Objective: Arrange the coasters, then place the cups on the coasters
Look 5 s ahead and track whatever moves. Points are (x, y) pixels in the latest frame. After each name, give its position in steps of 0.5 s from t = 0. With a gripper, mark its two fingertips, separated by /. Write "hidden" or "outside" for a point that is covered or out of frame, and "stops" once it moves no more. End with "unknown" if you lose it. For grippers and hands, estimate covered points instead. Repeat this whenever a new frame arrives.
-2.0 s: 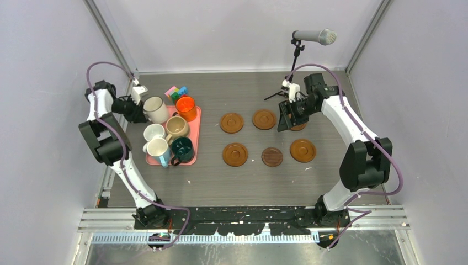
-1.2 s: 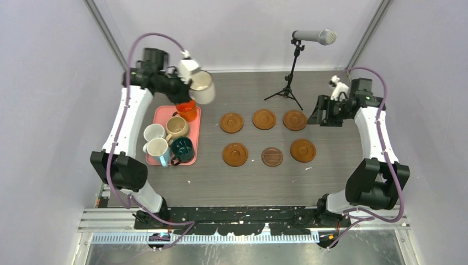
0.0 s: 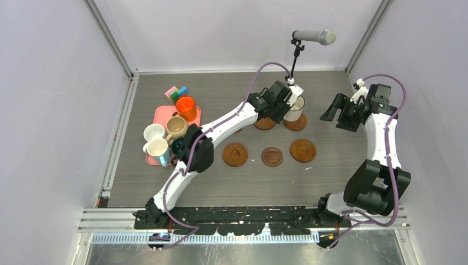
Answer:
robot's left gripper: (281, 116)/(283, 118) (284, 122)/(286, 124) (286, 121)/(288, 123) (287, 120)/(290, 124) (284, 114)/(297, 125) (256, 103)/(272, 119) (150, 113)/(170, 120) (121, 154)/(137, 159) (130, 150)/(139, 155) (139, 151)/(148, 156) (143, 148)/(148, 150)
robot's right gripper: (321, 118)/(336, 125) (323, 117)/(338, 125) (323, 117)/(338, 125) (323, 117)/(337, 124) (322, 117)/(337, 125) (320, 118)/(334, 125) (306, 121)/(321, 125) stops

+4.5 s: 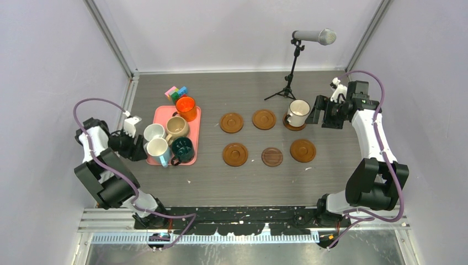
wide white mug: (154, 135) (155, 135) (155, 134) (153, 129) (160, 102) (208, 95) (262, 115) (298, 132) (305, 141) (308, 145) (309, 146)
robot's left gripper: (139, 151)/(147, 156) (143, 148)/(148, 150) (147, 146)/(152, 149) (147, 143)/(150, 144) (145, 112)/(148, 113) (195, 104)/(198, 106) (258, 131)/(260, 134) (289, 140)/(291, 143) (292, 149)/(295, 152) (297, 153)/(299, 155) (298, 154)/(300, 156)
robot's right gripper: (306, 122)/(321, 125) (306, 122)/(322, 125) (306, 122)/(322, 125) (306, 122)/(322, 125) (306, 123)/(322, 126) (325, 121)/(341, 128) (333, 120)/(349, 130) (337, 119)/(353, 130) stops

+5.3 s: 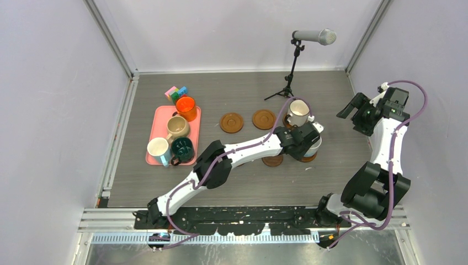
robot's left gripper: (298, 155)/(301, 157) (298, 156)/(301, 159) (295, 152)/(306, 162) (282, 131)/(298, 148) (208, 97)/(226, 110) (140, 121)/(161, 126) (142, 153)/(163, 155) (143, 155)/(163, 156) (145, 154)/(163, 155) (147, 156)/(164, 158) (144, 152)/(162, 155)
robot's right gripper: (338, 115)/(354, 127) (338, 116)/(354, 127) (338, 116)/(353, 128) (335, 114)/(351, 123) (319, 108)/(336, 114) stops

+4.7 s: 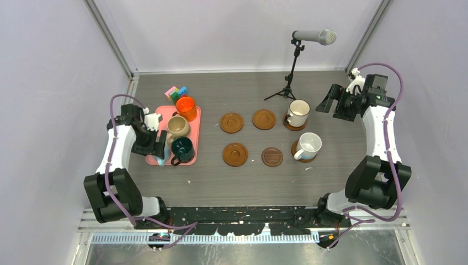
light blue mug: (159, 151) (158, 149) (157, 148) (155, 143) (150, 133) (152, 107) (202, 93) (250, 103) (263, 108) (265, 110) (267, 112)
robot's left gripper: (147, 154)/(163, 157) (140, 152)/(160, 156) (142, 153)/(155, 155) (144, 156)/(153, 158) (146, 152)/(148, 153) (134, 119)/(137, 120) (192, 98)/(195, 100) (241, 111)/(244, 113) (254, 119)/(257, 121) (257, 119)/(260, 121) (259, 120)/(261, 122)

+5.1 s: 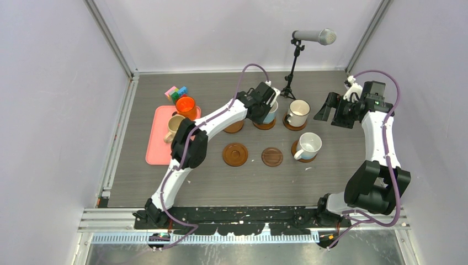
robot's left gripper: (259, 121)/(261, 122) (259, 121)/(261, 122) (259, 121)/(261, 122) (259, 121)/(261, 123) (257, 122)/(261, 124) (250, 117)/(267, 128) (225, 90)/(244, 100) (153, 113)/(172, 119) (150, 135)/(163, 140) (157, 134)/(167, 138) (164, 136)/(172, 139)

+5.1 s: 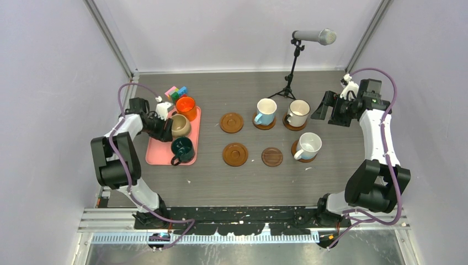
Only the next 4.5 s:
round tan mug: (179, 126) (174, 124) (176, 111) (195, 102) (217, 115) (228, 119) (233, 110) (237, 107) stops
brown wooden coaster: (232, 122) (232, 122) (232, 122) (234, 121) (239, 117) stops
robot's left gripper: (165, 136)/(172, 139) (168, 138)/(170, 139) (158, 131)/(161, 133) (194, 111)/(197, 113) (217, 121)/(220, 123) (219, 118)/(222, 120) (226, 105)/(229, 107) (231, 102)/(234, 104) (229, 109)/(231, 111) (228, 111)/(231, 113)

